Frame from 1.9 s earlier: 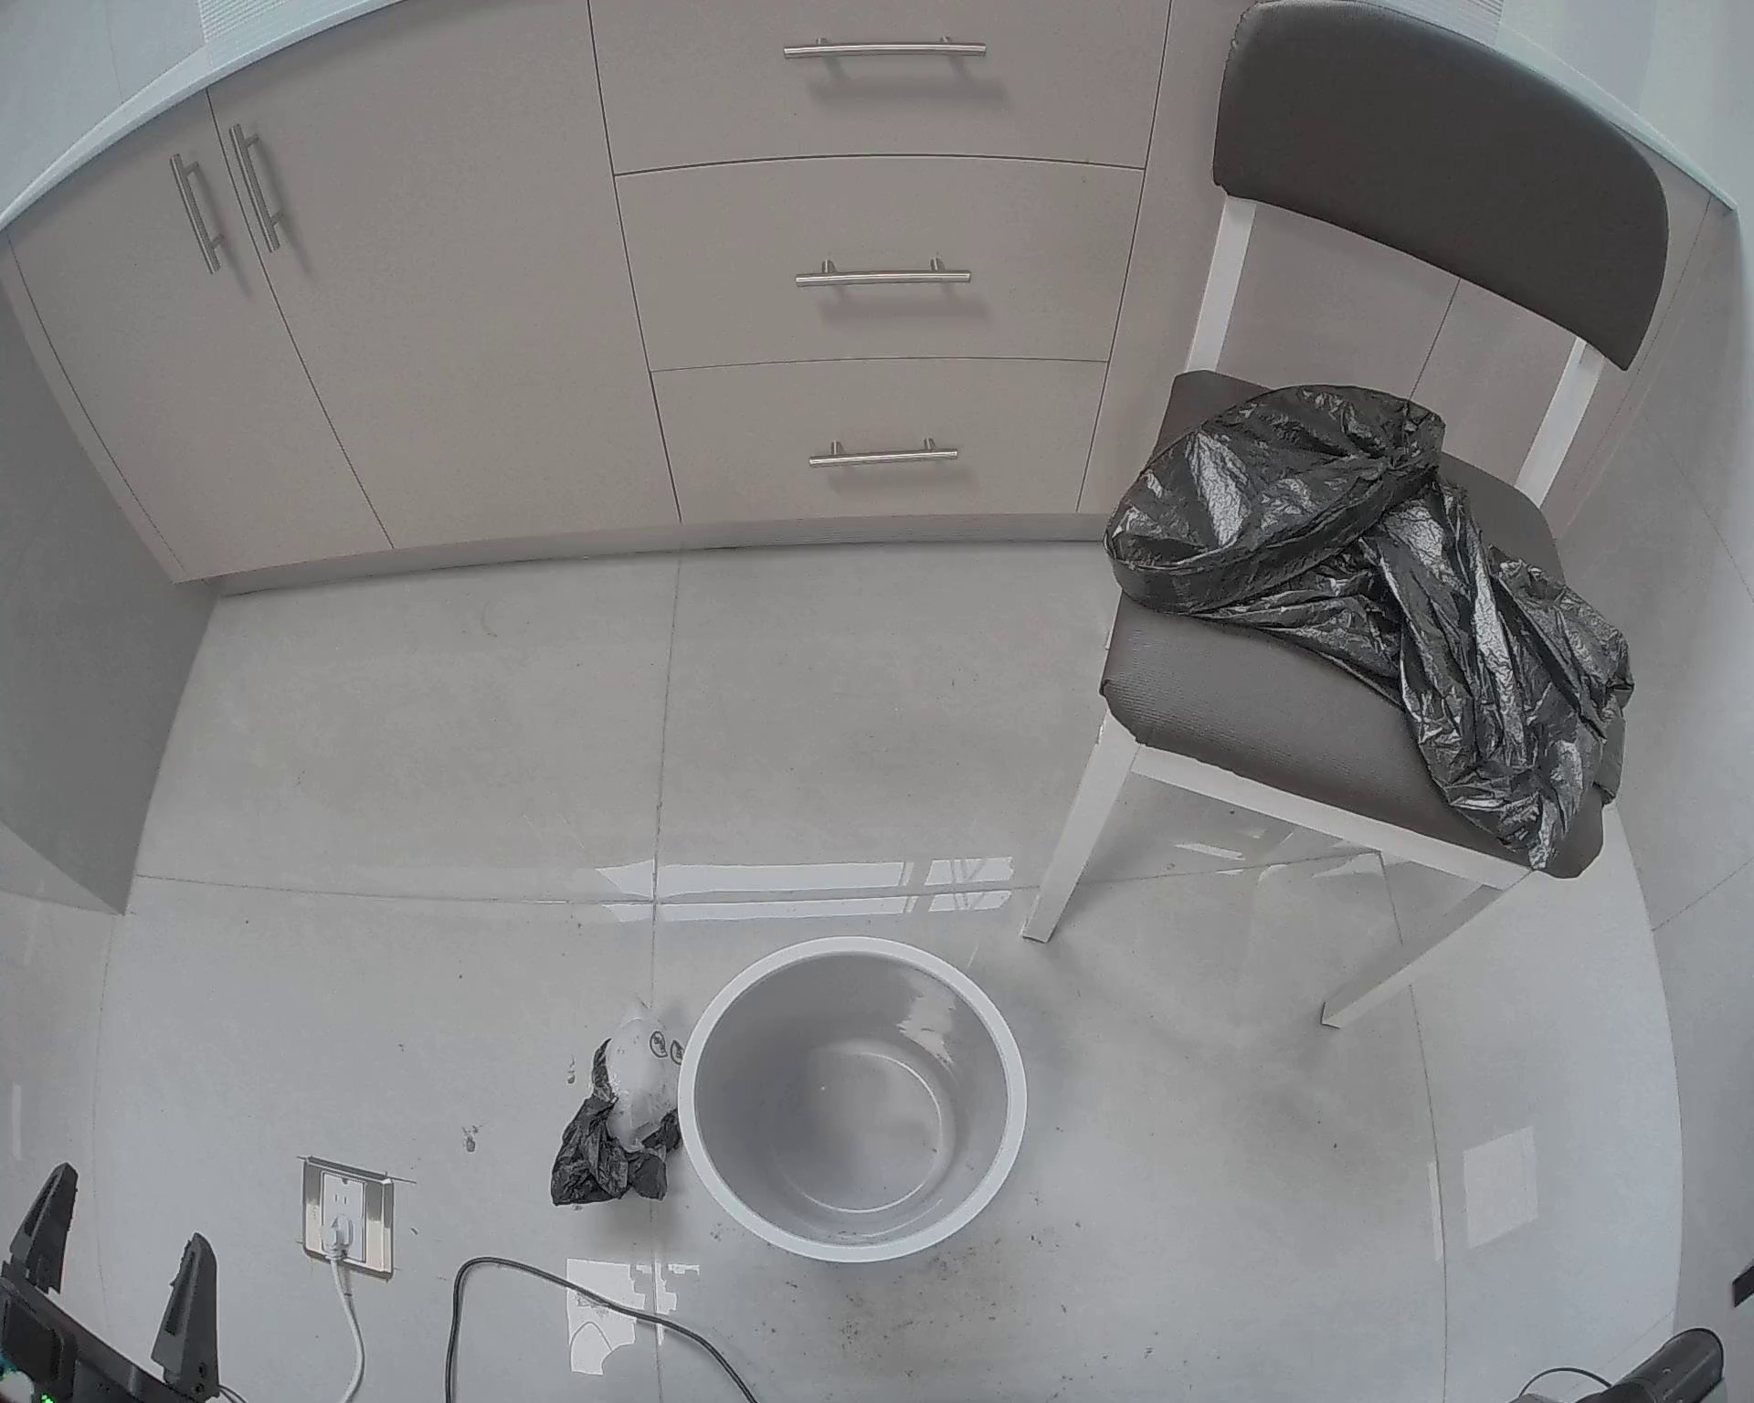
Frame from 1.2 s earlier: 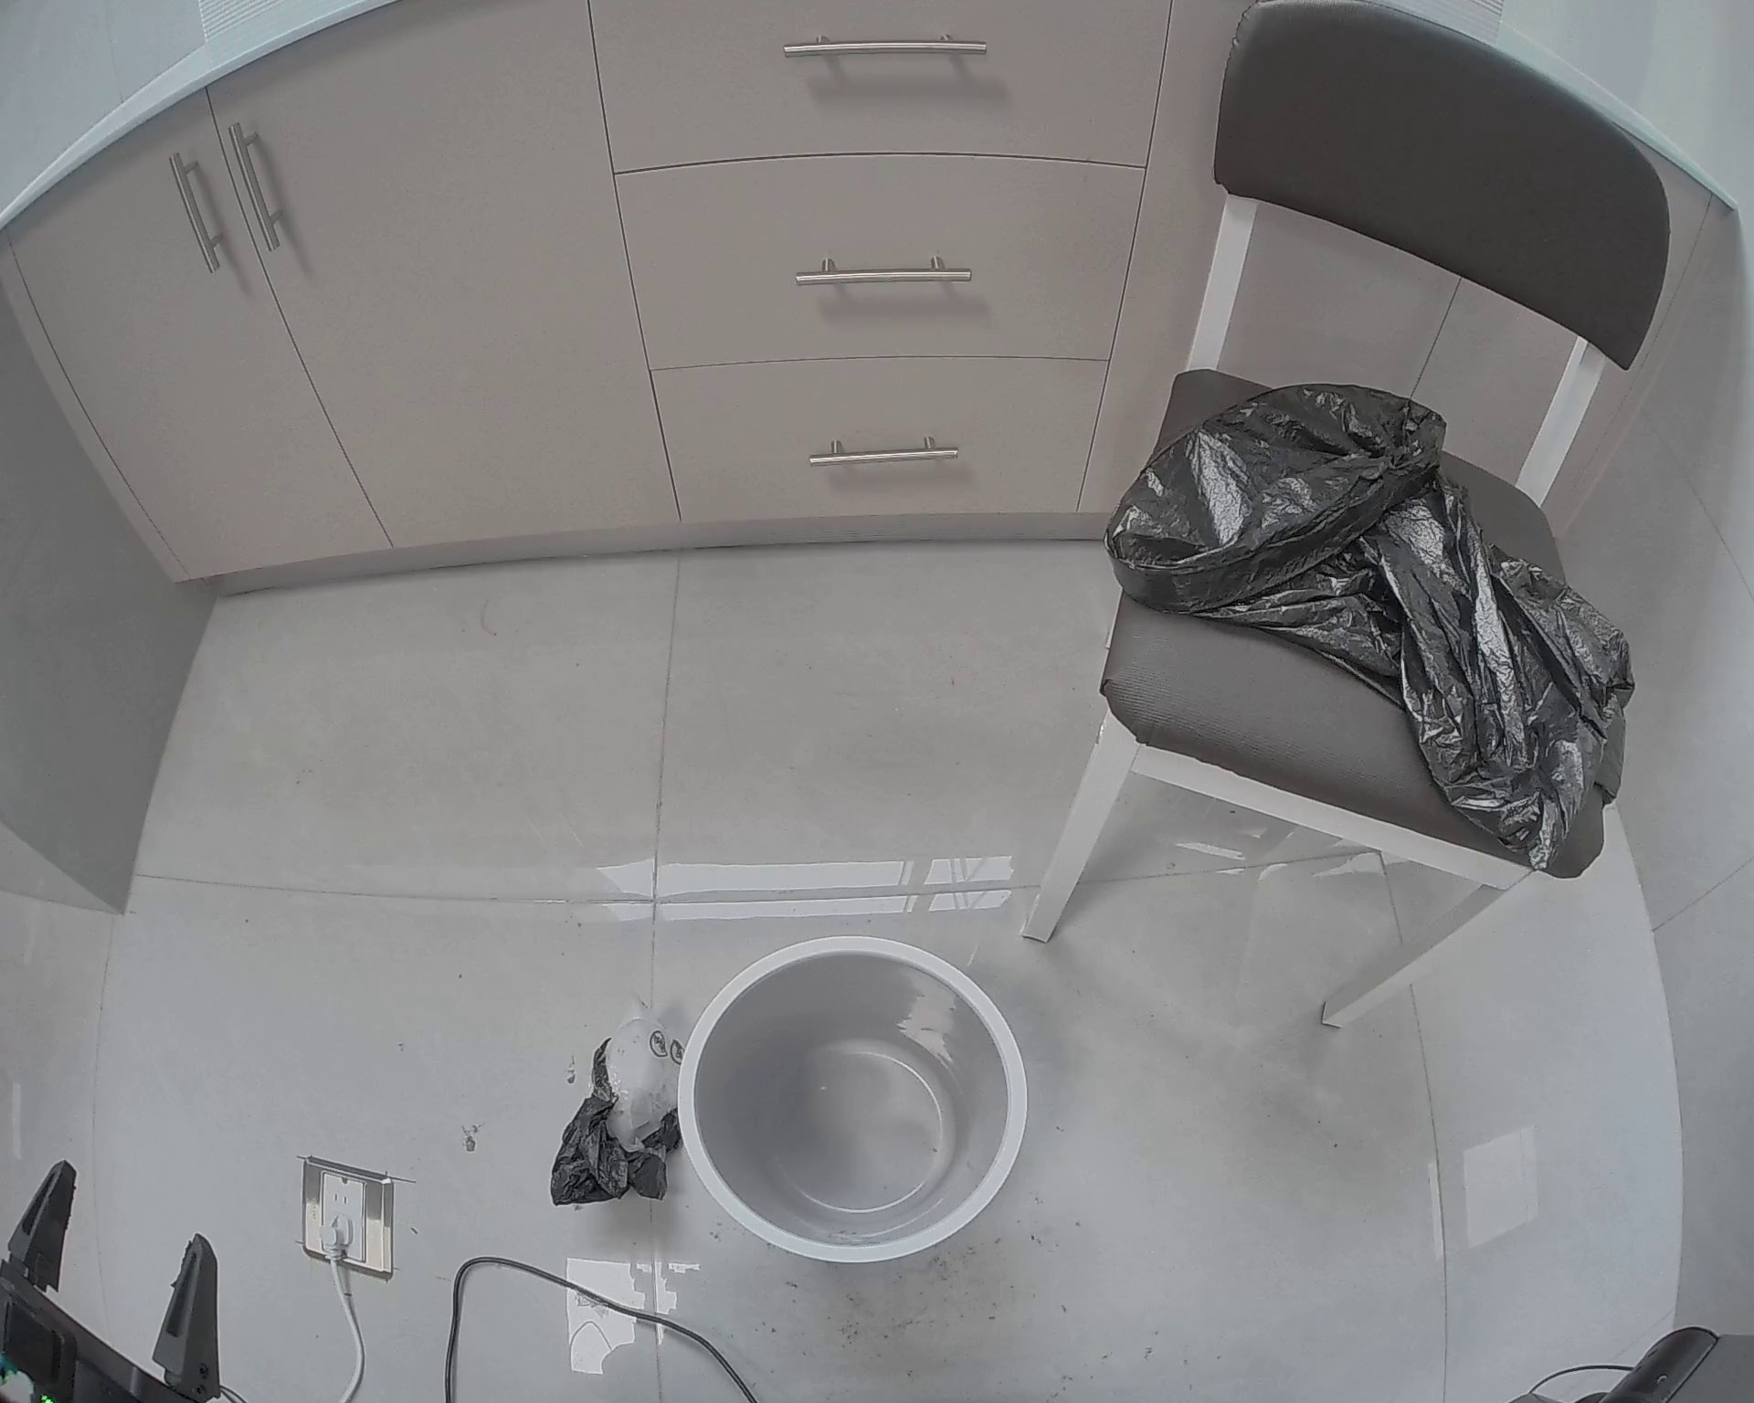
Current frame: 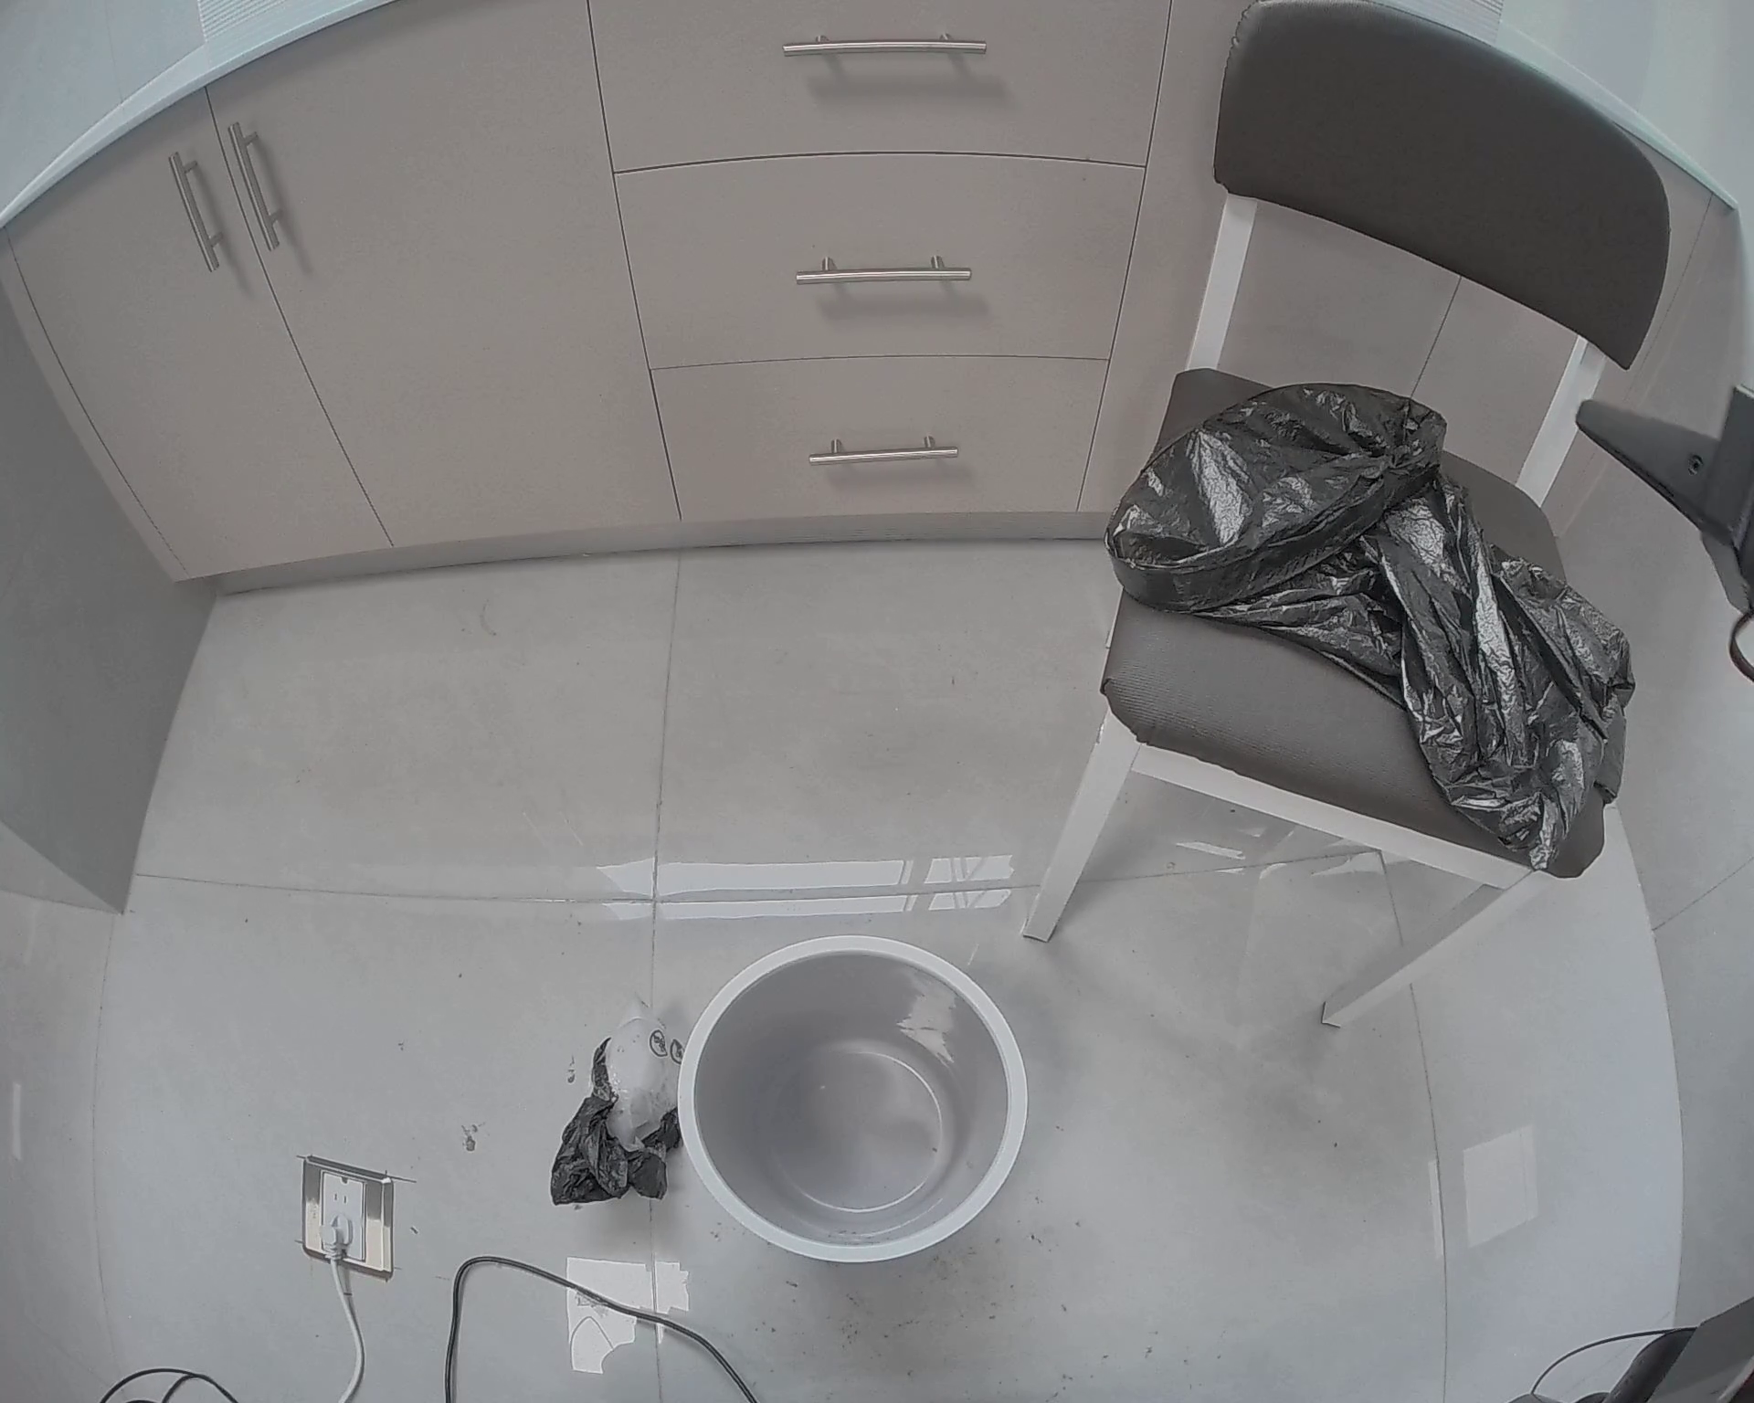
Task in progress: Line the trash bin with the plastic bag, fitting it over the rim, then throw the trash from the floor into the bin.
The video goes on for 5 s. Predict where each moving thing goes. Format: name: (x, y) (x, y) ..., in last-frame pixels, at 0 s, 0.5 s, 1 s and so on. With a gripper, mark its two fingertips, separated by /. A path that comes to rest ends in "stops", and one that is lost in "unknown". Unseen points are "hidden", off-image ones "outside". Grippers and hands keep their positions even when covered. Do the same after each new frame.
robot's left gripper: outside outside outside/(46, 860) outside/(42, 898) (9, 912)/(84, 911) (43, 928)/(131, 928) (60, 951)/(152, 958) (72, 962)/(166, 974) (79, 972)/(175, 988) (80, 971)/(174, 989) (75, 957)/(167, 973)
robot's right gripper: (1578, 402)/(1581, 406) (1315, 234)/(1321, 237) (1295, 234)/(1301, 237) (1341, 268)/(1354, 276) (1299, 310)/(1428, 374) (1294, 369)/(1417, 432) (1316, 417)/(1431, 480) (1305, 441)/(1419, 500) (1313, 469)/(1397, 511) (1370, 492)/(1375, 494) (1375, 483)/(1381, 485)

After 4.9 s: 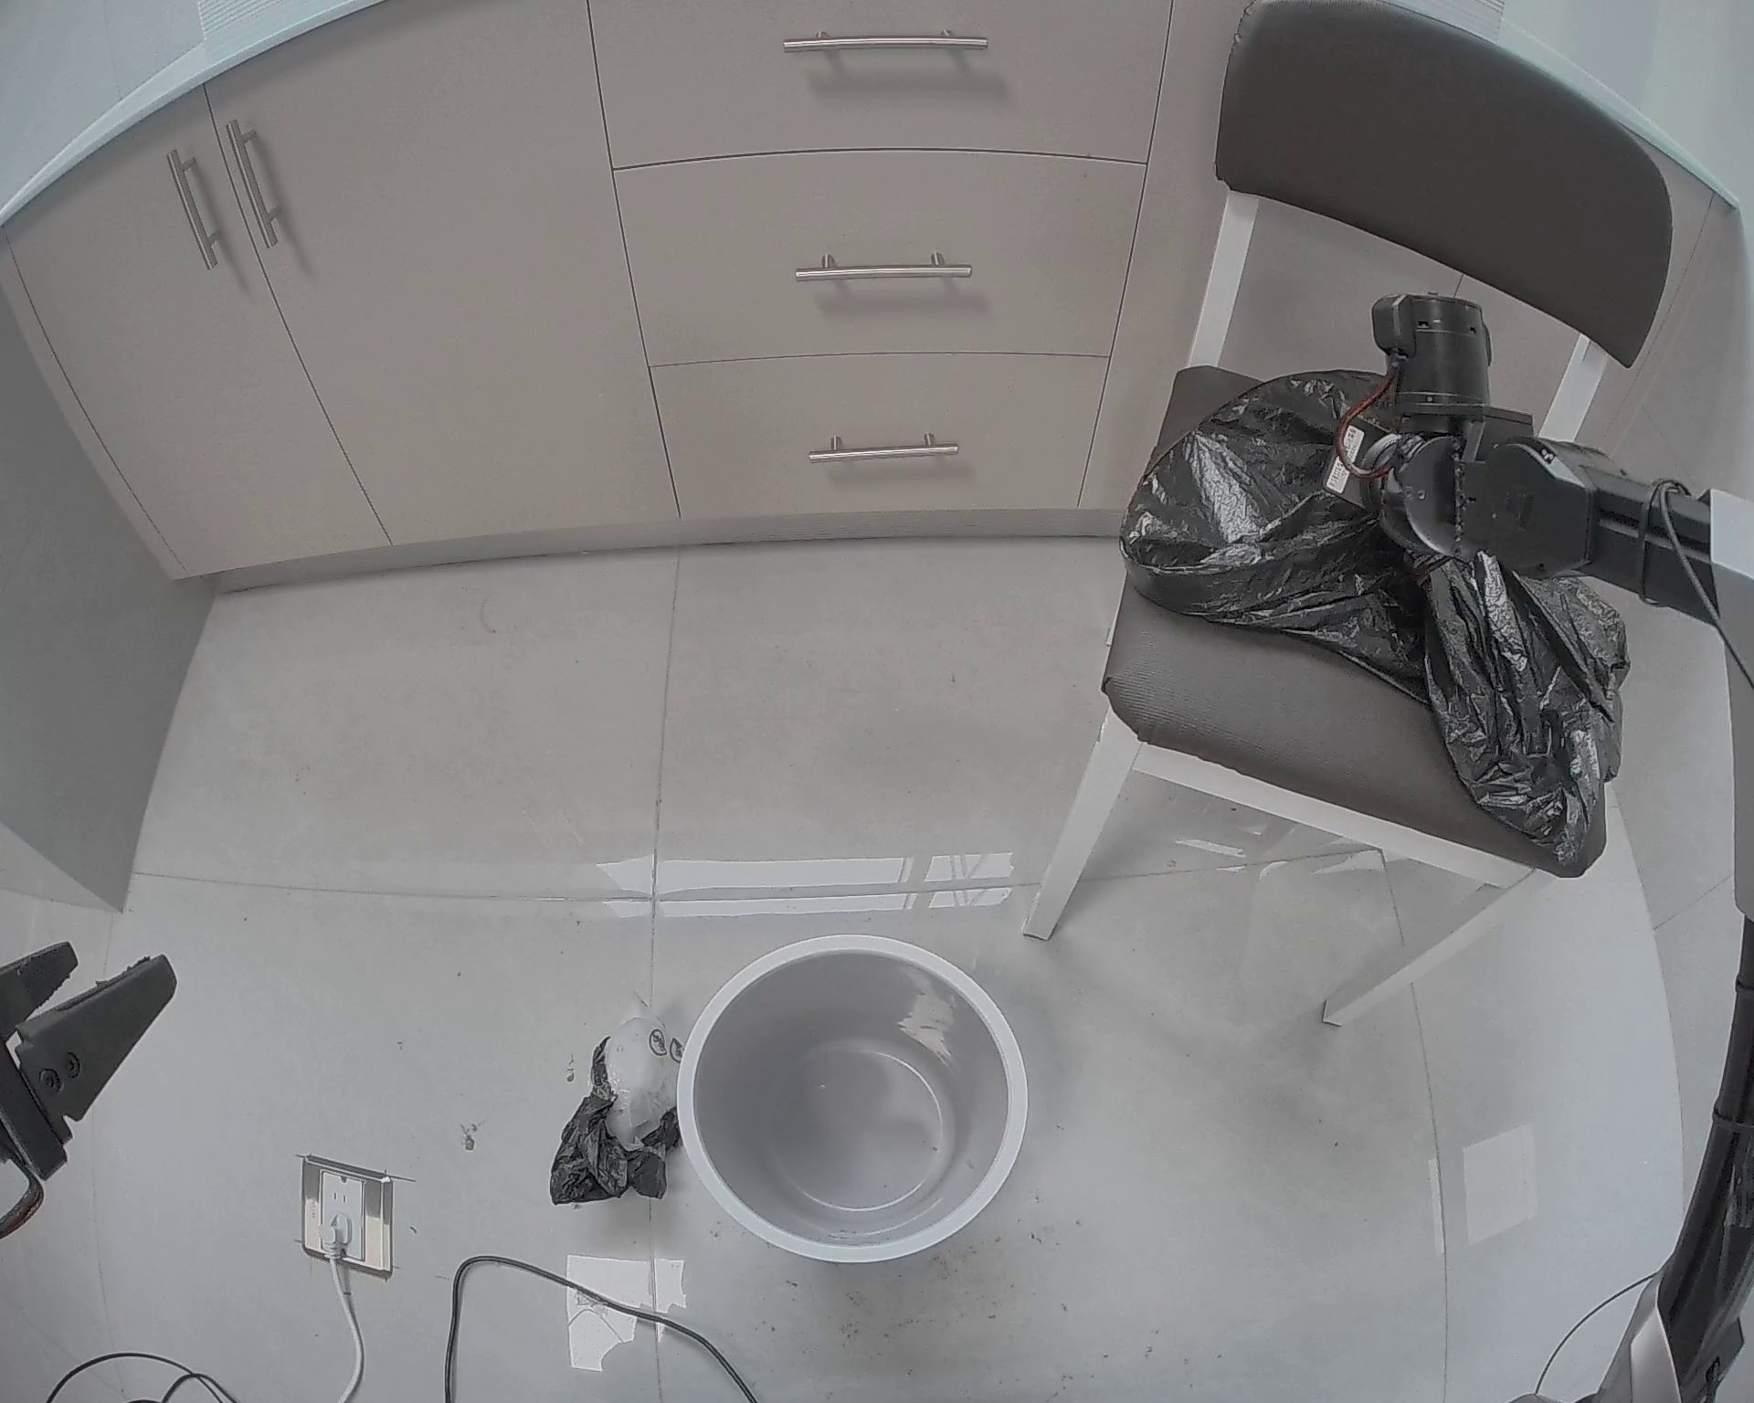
black plastic bag: (1387, 584) (1340, 600) (1294, 675) (1253, 725) (1220, 737) (1206, 726) (1217, 751) (1224, 767) (1218, 746) (1229, 728) (1240, 710)
robot's left gripper: (75, 958)/(167, 973) (77, 958)/(169, 975) (109, 957)/(202, 988) (247, 959)/(351, 983) (400, 929)/(504, 917) (494, 879)/(602, 824) (623, 808)/(718, 728) (751, 809)/(851, 721) (822, 827)/(927, 722) (840, 852)/(948, 754) (852, 836)/(957, 738)
robot's right gripper: (1387, 481)/(1392, 484) (1340, 485)/(1346, 490) (1292, 529)/(1296, 535) (1262, 618)/(1266, 625) (1272, 554)/(1275, 562) (1281, 489)/(1283, 500) (1275, 492)/(1276, 504) (1265, 500)/(1266, 513) (1219, 461)/(1221, 473) (1227, 422)/(1229, 435) (1294, 380)/(1294, 395)

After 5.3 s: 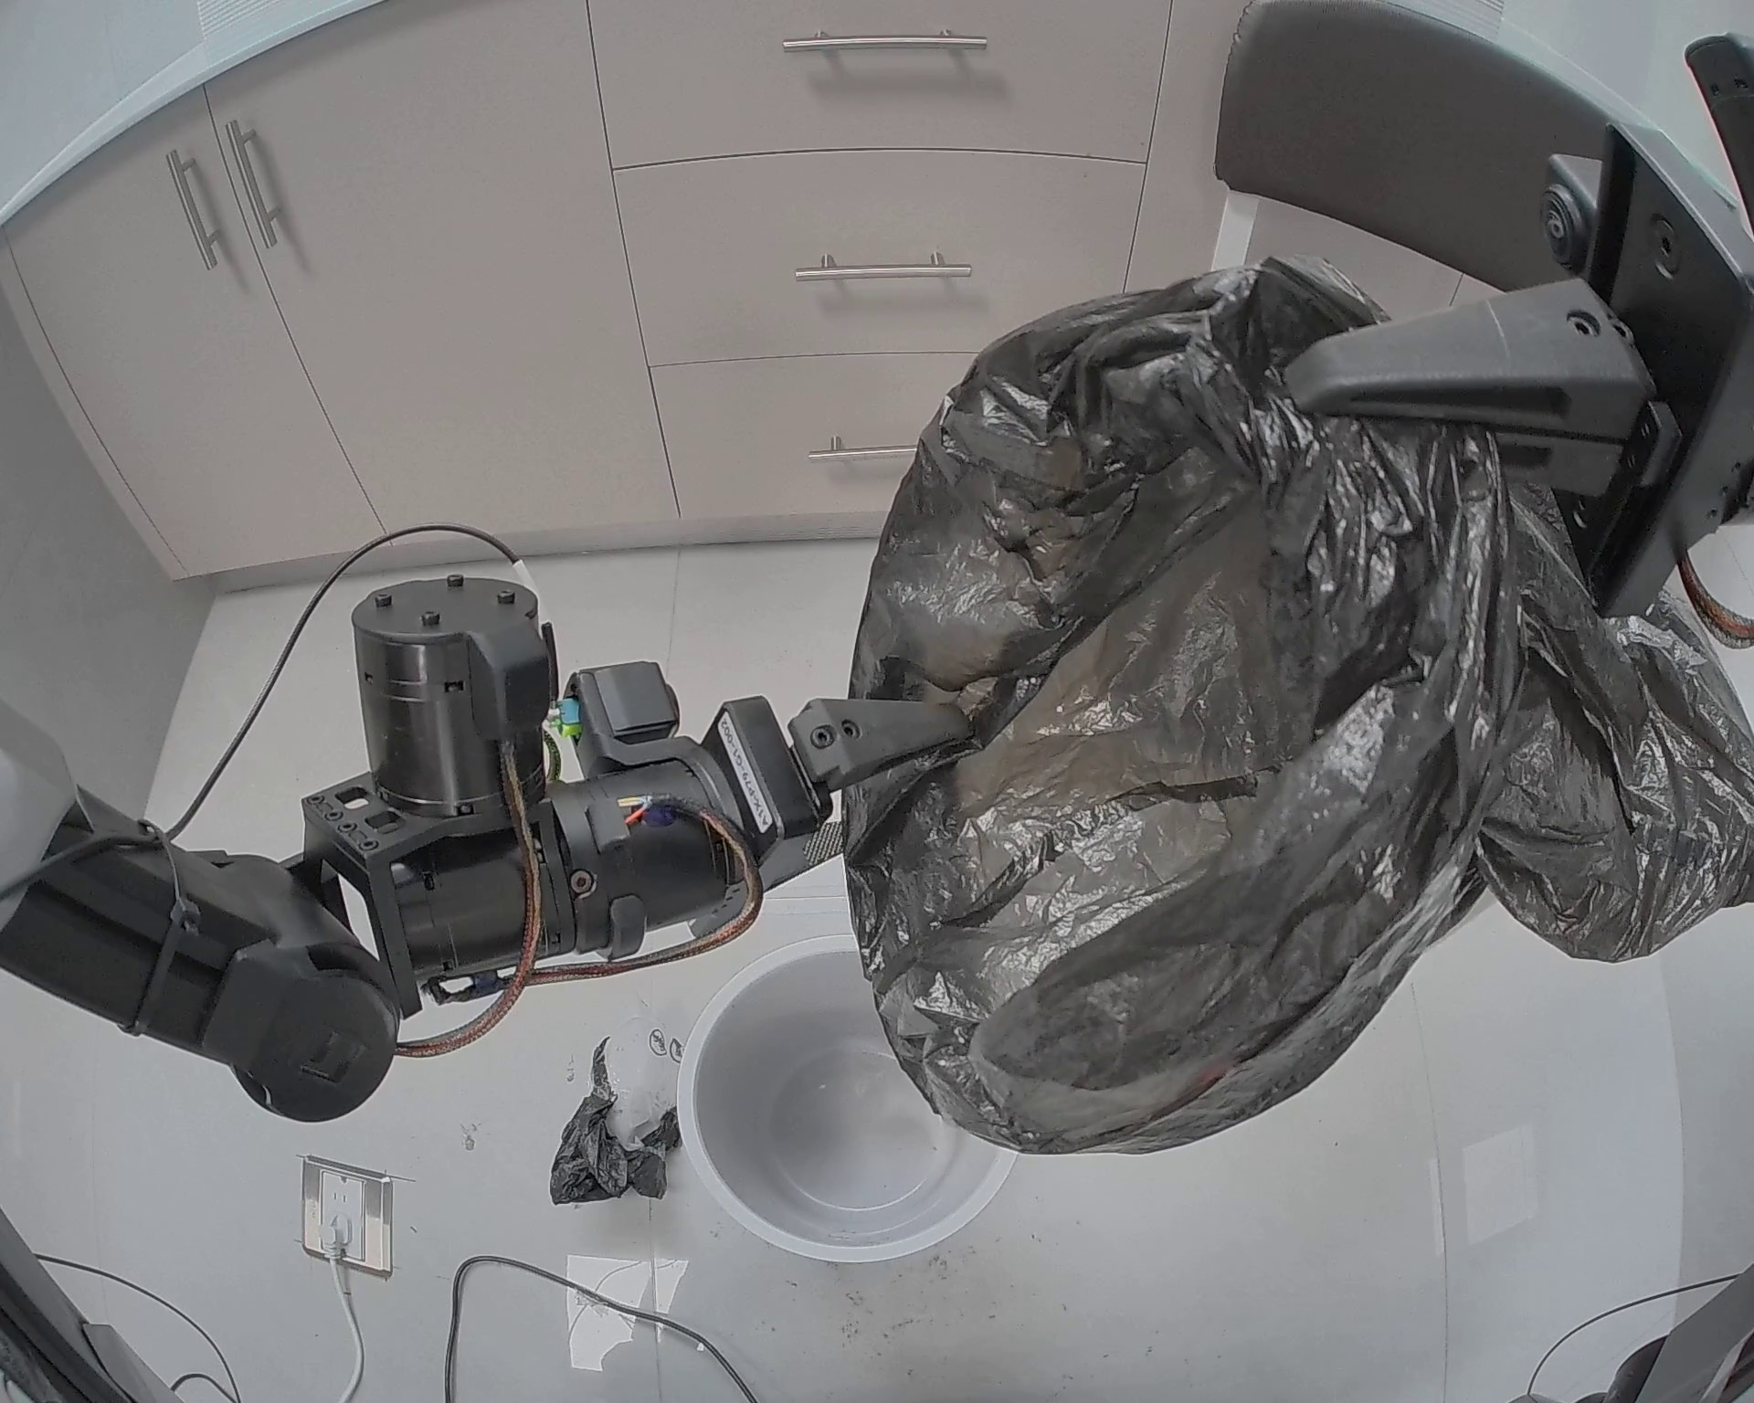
black plastic bag: (1247, 699) (1226, 733) (1206, 767) (1057, 833) (918, 891) (877, 926) (902, 959) (968, 985) (987, 1031) (924, 1069) (838, 1088)
robot's left gripper: (861, 835)/(963, 732) (914, 789)/(919, 783) (886, 794)/(890, 789) (797, 759)/(799, 751) (717, 815)/(718, 807) (695, 864)/(695, 857) (741, 908)/(742, 901) (862, 922)/(864, 915) (882, 997)/(884, 990) (802, 1070)/(804, 1064) (710, 1054)/(710, 1048)
robot's right gripper: (1302, 376)/(1302, 392) (1302, 373)/(1301, 390) (1259, 447)/(1260, 462) (1064, 603)/(1066, 612) (1101, 667)/(1102, 674) (1069, 758)/(1070, 764) (1078, 794)/(1078, 799) (1113, 793)/(1114, 799) (1113, 863)/(1115, 869) (1019, 949)/(1022, 954) (928, 966)/(932, 970)

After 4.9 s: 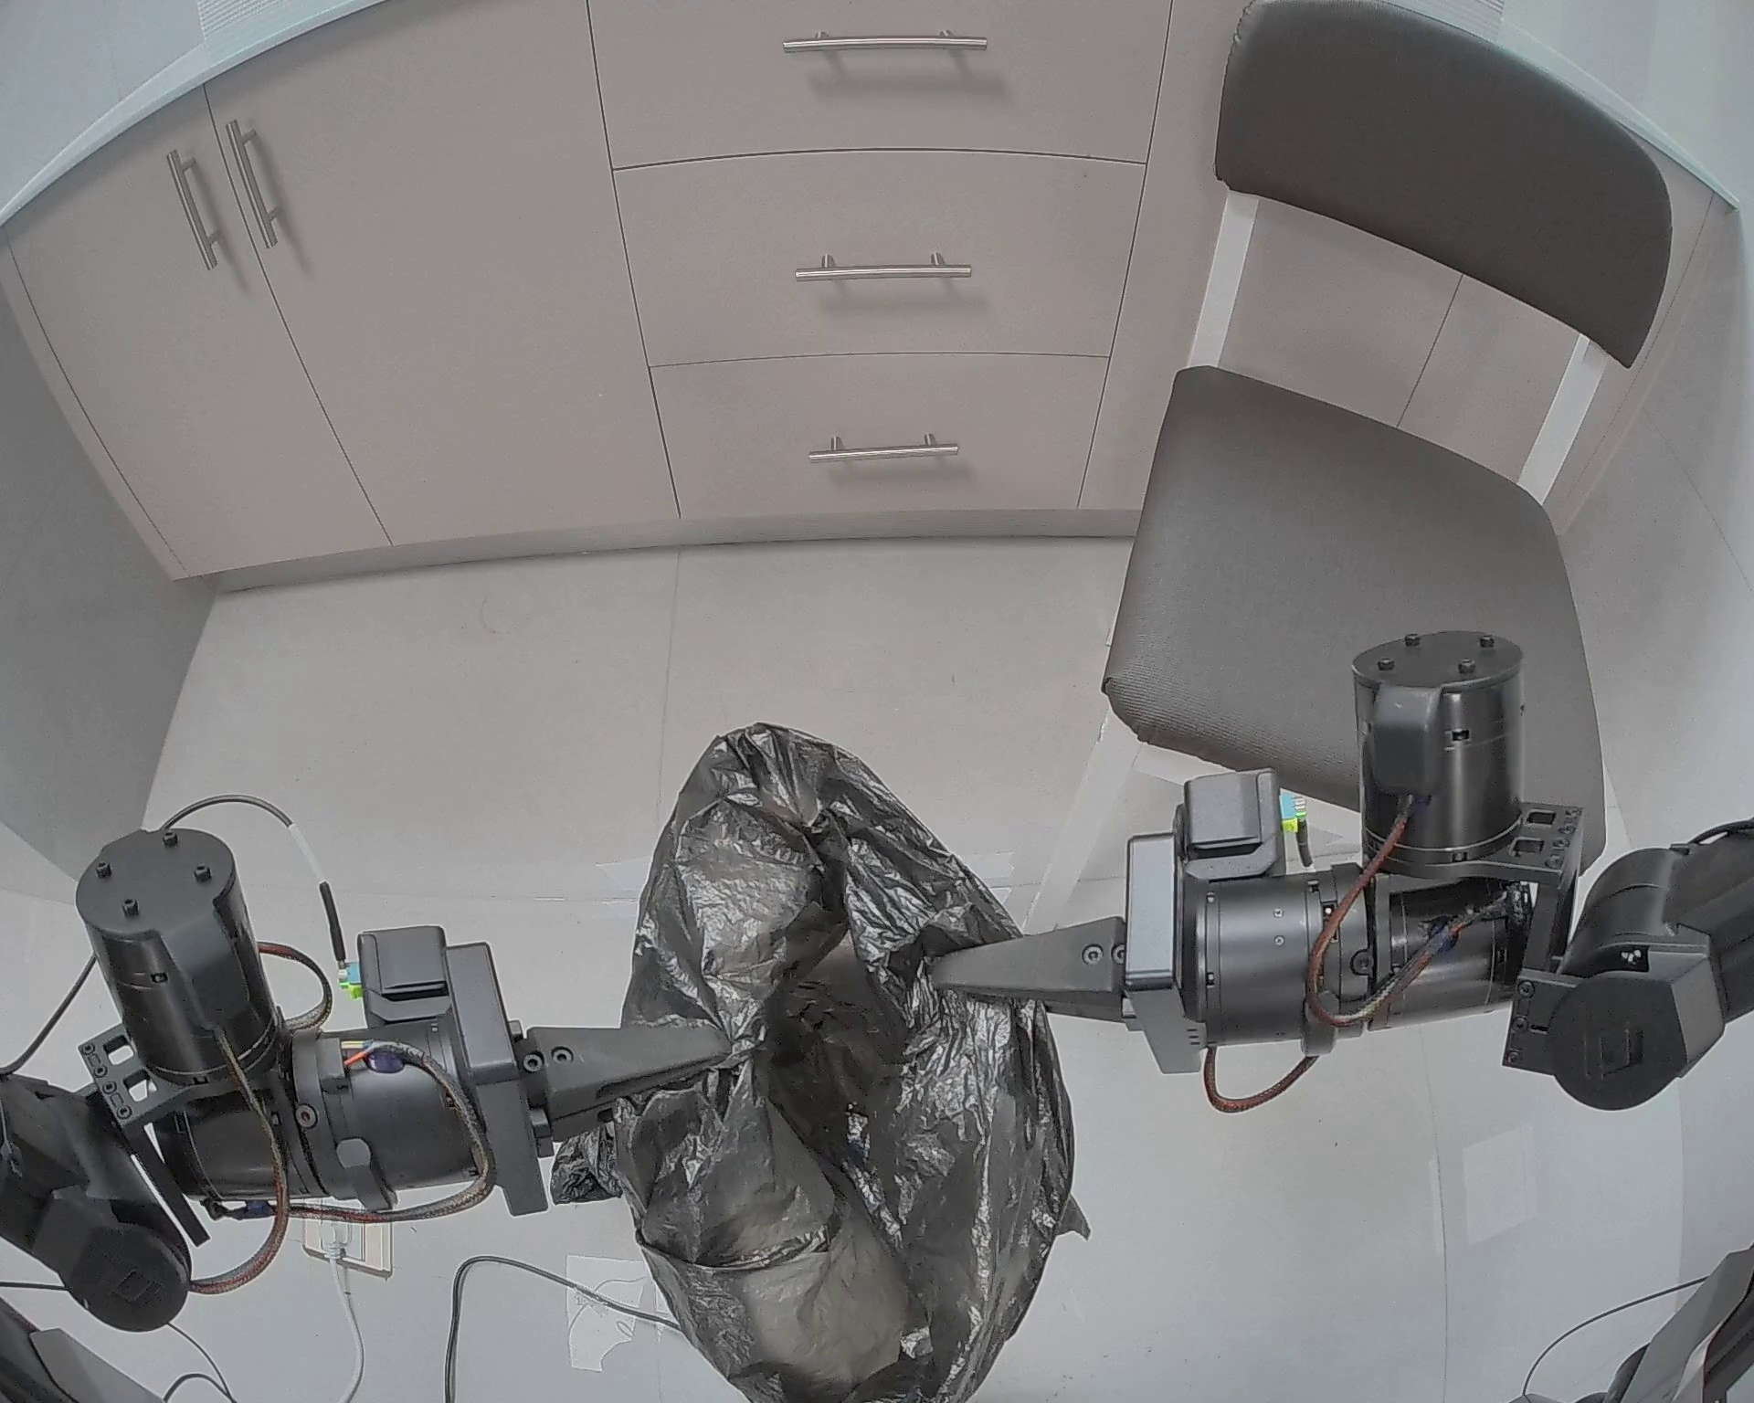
black plastic bag: (847, 1088) (803, 1088) (800, 1080) (830, 1050) (843, 1043) (845, 1054) (846, 1072) (847, 1091) (855, 1098) stops
robot's left gripper: (726, 1058)/(727, 1052) (677, 1038)/(678, 1032) (675, 1023)/(676, 1018) (720, 982)/(724, 980) (725, 1017)/(730, 1016) (732, 1021)/(737, 1020) (708, 1061)/(713, 1061) (702, 1076)/(706, 1075) (695, 1084)/(700, 1084) stops
robot's right gripper: (940, 972)/(944, 976) (886, 965)/(890, 969) (876, 955)/(880, 959) (912, 930)/(917, 932) (940, 947)/(945, 948) (951, 967)/(956, 969) (976, 1015)/(981, 1016) (1006, 1035)/(1012, 1035) (1034, 1031)/(1040, 1031) (1055, 1047)/(1060, 1047) (1067, 1045)/(1074, 1044)

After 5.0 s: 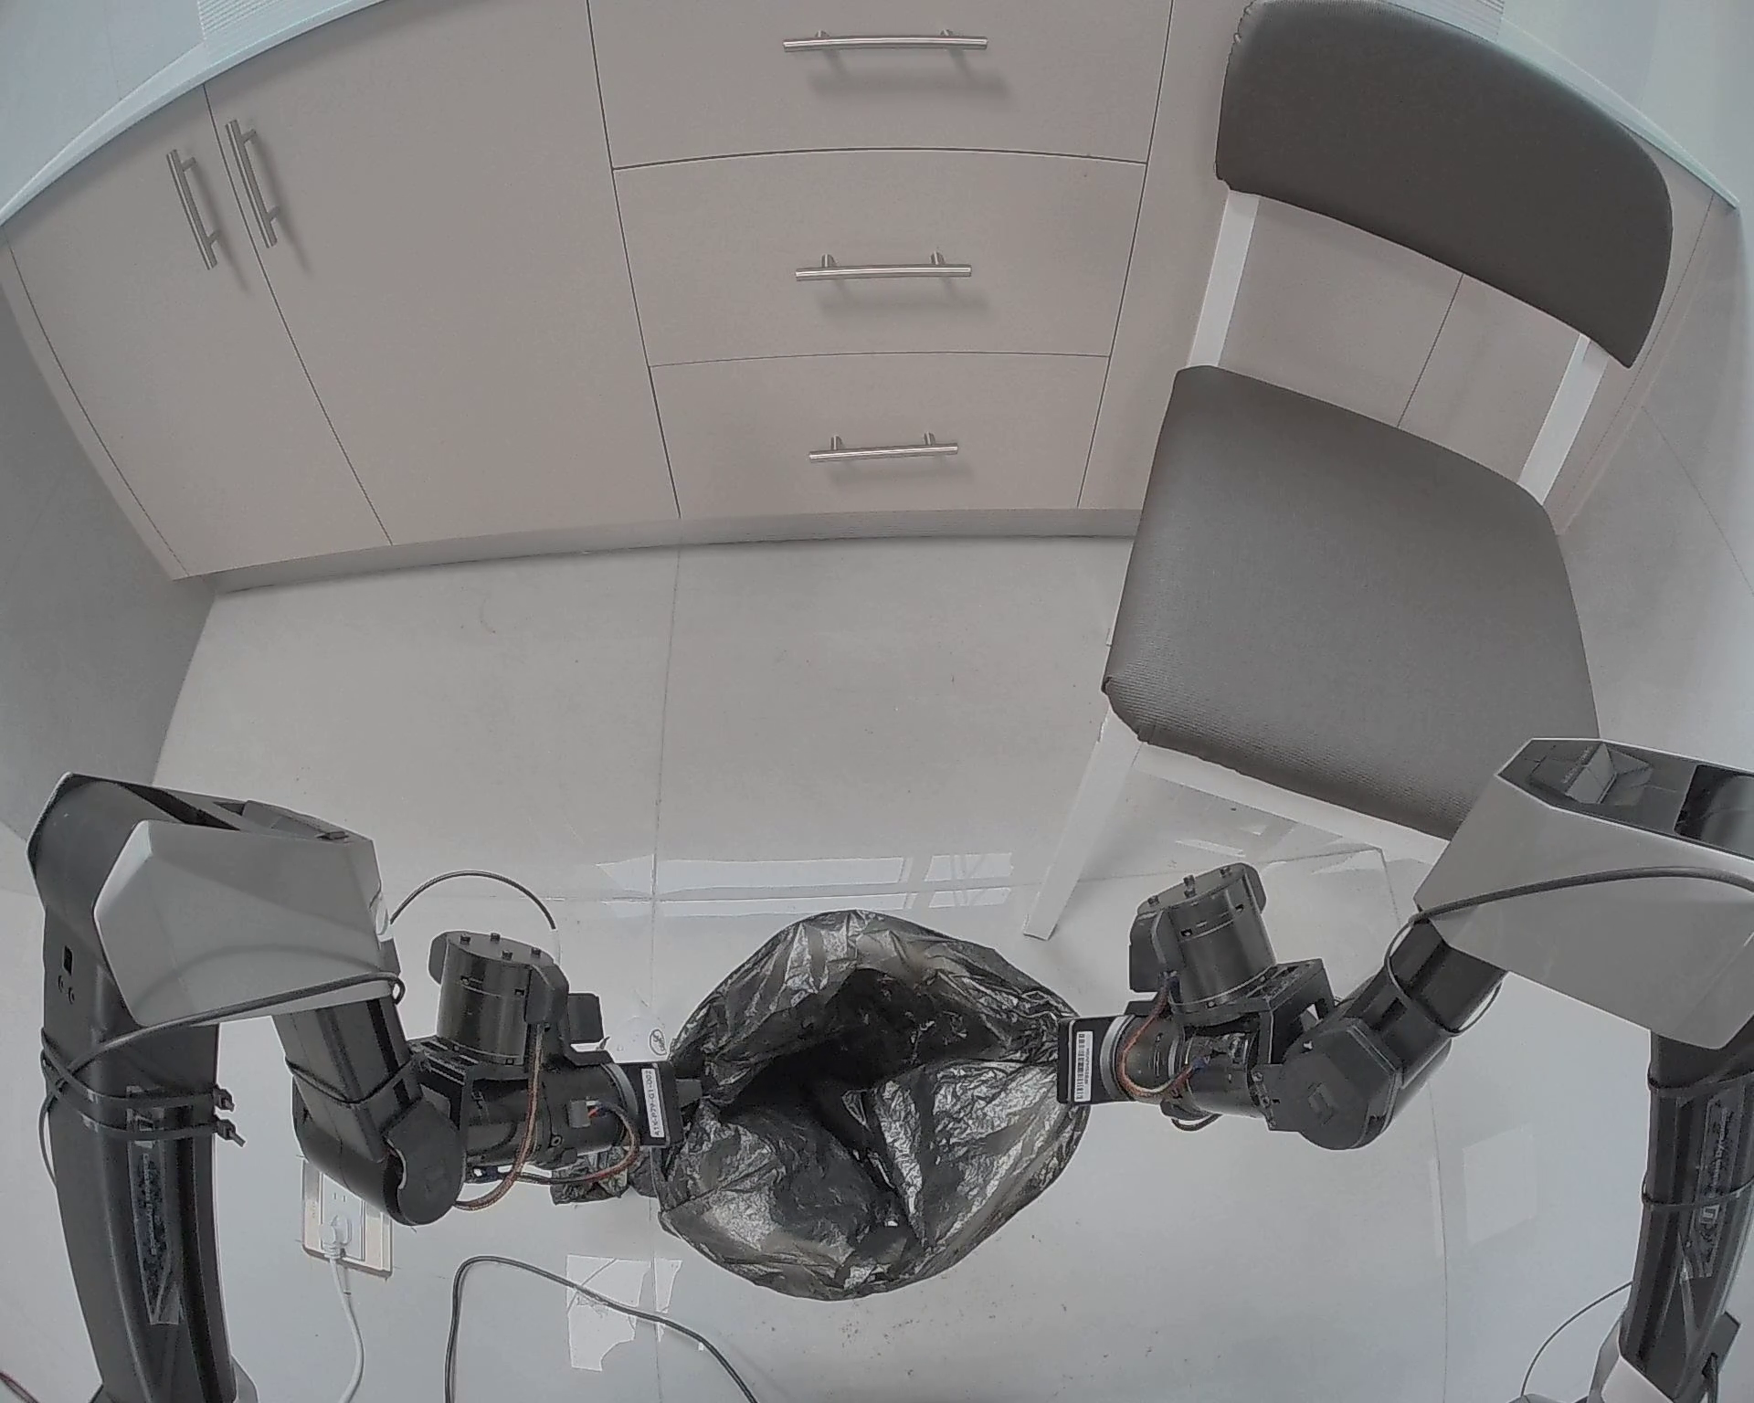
black plastic bag: (866, 1104) (863, 1102) (863, 1102) (863, 1102) (863, 1102) (863, 1100) (863, 1096) (863, 1092) (863, 1087) (860, 1082) (836, 1076)
robot's left gripper: (695, 1093)/(699, 1093) (696, 1094)/(700, 1094) (695, 1096)/(700, 1095) (696, 1093)/(701, 1093) (695, 1091)/(700, 1090) (696, 1092)/(700, 1092) (695, 1073)/(699, 1072) (684, 1046)/(688, 1044) (689, 1048)/(693, 1046) (698, 1052)/(702, 1051) (655, 1063)/(742, 1044)
robot's right gripper: (1067, 1045)/(1074, 1044) (1006, 1058)/(1129, 1039) (1003, 1089)/(1128, 1060) (1038, 1157)/(1163, 1113) (1054, 1197)/(1177, 1149) (1021, 1105)/(1154, 1058) (906, 1012)/(1049, 962) (884, 961)/(1022, 918) (889, 964)/(1023, 923) (902, 918)/(1033, 887) (905, 887)/(1035, 861)

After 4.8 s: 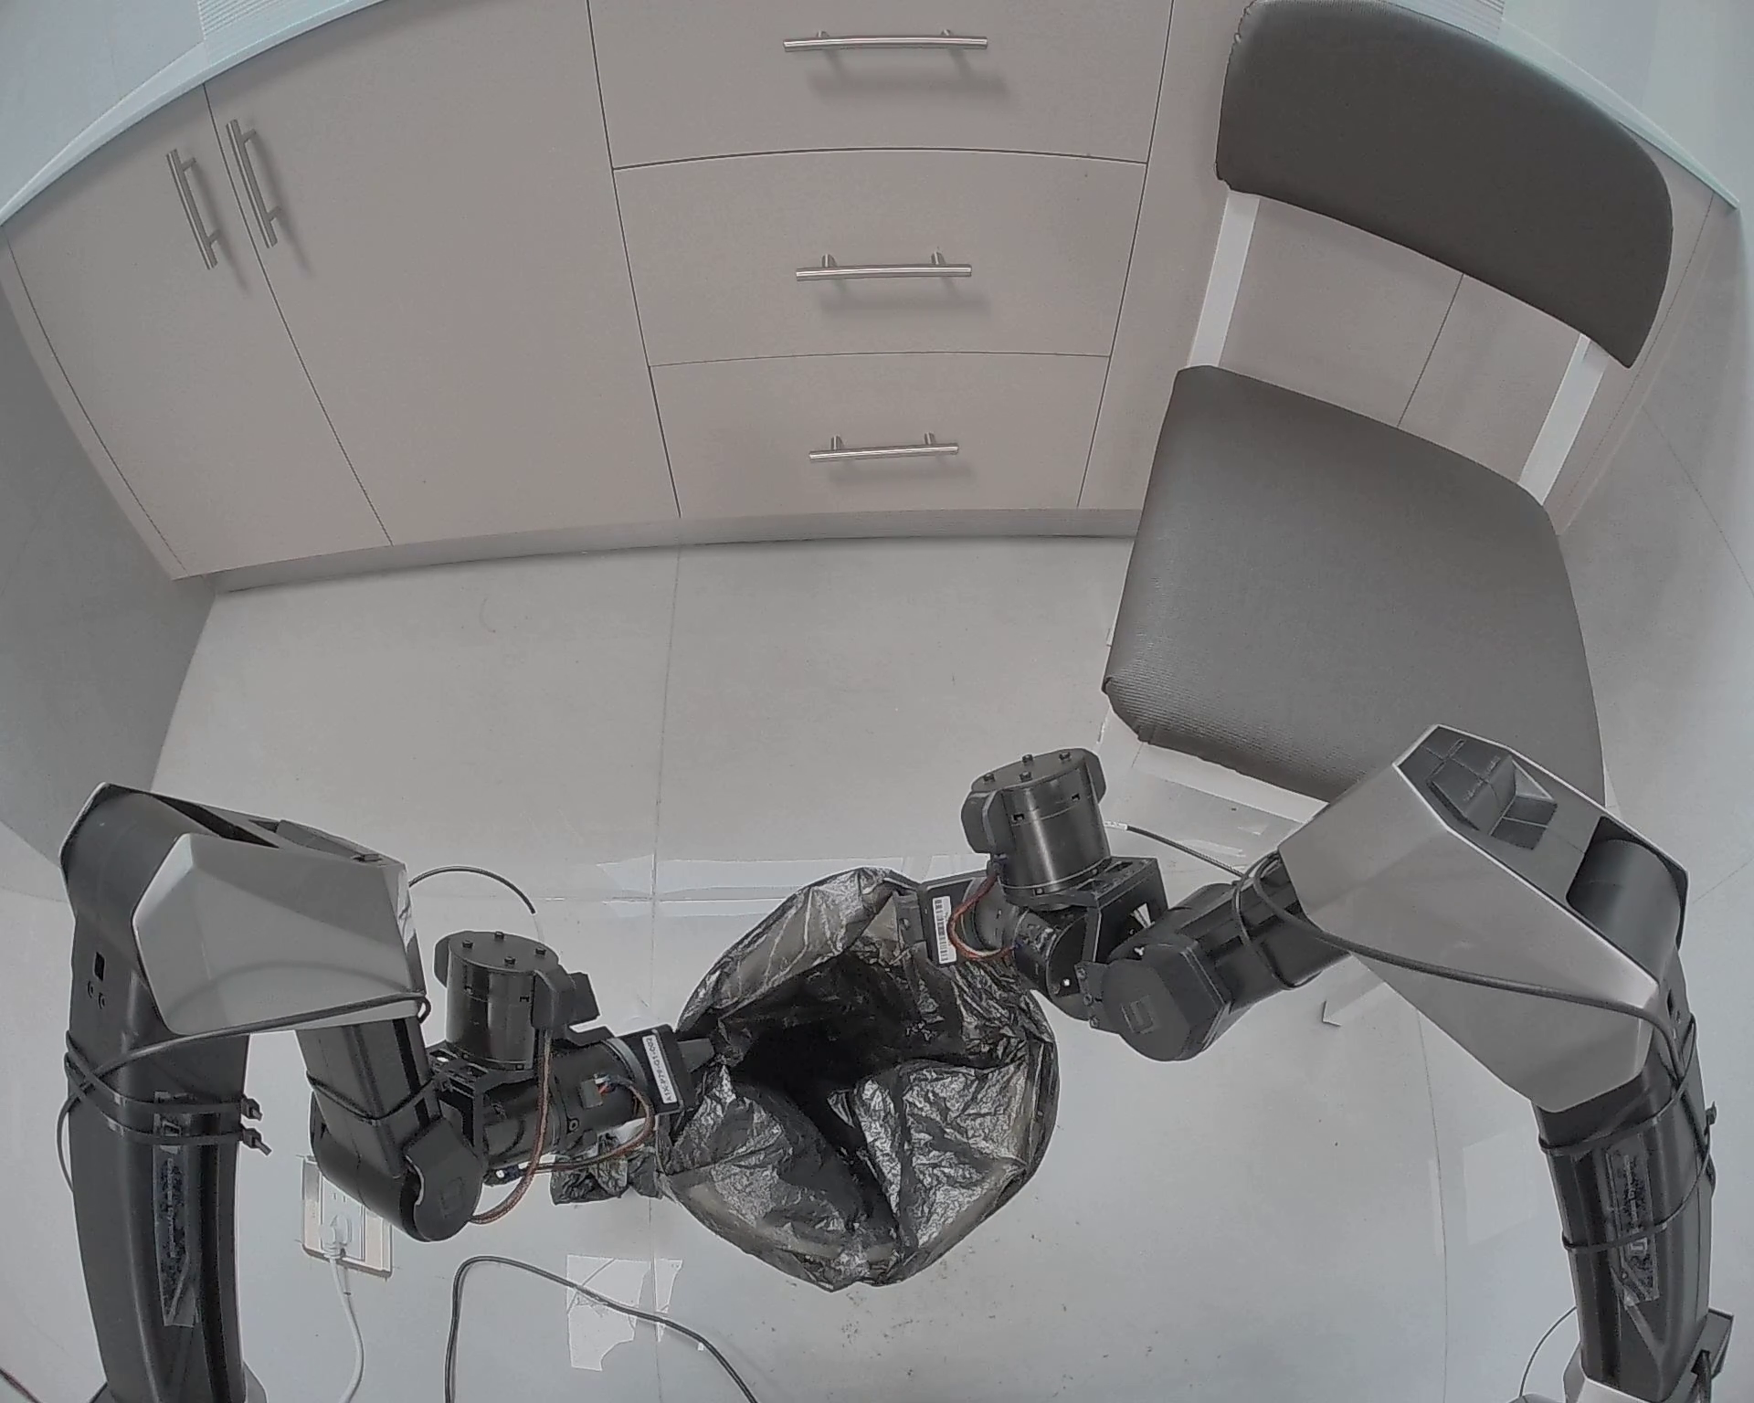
black plastic bag: (858, 1080) (803, 1071) (814, 1069) (861, 1078) (899, 1085) (899, 1085) (897, 1083) (886, 1078) (891, 1081) stops
round white trash bin: (852, 1091) (800, 1080) (811, 1077) (858, 1083) (896, 1088) stops
robot's left gripper: (692, 1056)/(709, 1052) (647, 1060)/(749, 1038) (649, 1047)/(750, 1025) (635, 1016)/(739, 990) (685, 1009)/(801, 1021) (668, 1041)/(787, 1067) (626, 1008)/(751, 1028) (579, 981)/(701, 991) (581, 1015)/(698, 1025) (606, 1046)/(716, 1048) (606, 1044)/(716, 1046)
robot's right gripper: (905, 890)/(1036, 862) (904, 891)/(1032, 865) (906, 900)/(1034, 872) (914, 892)/(1042, 866) (911, 891)/(1041, 864) (918, 876)/(1052, 851) (918, 875)/(1051, 849) (914, 883)/(1047, 856) (912, 895)/(1044, 867) (949, 921)/(1078, 891) (1013, 946)/(1140, 914)

